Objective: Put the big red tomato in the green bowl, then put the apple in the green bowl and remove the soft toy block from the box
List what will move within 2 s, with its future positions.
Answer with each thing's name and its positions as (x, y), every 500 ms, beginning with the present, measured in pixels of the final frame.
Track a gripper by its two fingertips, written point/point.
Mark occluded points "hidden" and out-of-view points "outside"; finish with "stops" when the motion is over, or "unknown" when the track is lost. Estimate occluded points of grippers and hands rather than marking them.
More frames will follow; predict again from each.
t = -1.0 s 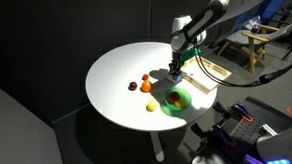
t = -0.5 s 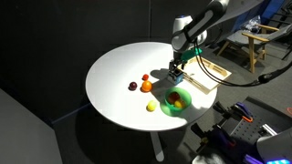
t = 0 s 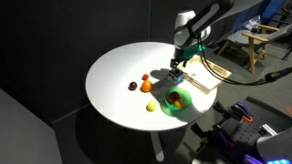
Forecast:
gripper: (184, 67)/(175, 72) (187, 63)/(177, 68) (190, 60)/(180, 65) (201, 62)/(190, 67) (207, 62)/(196, 68)

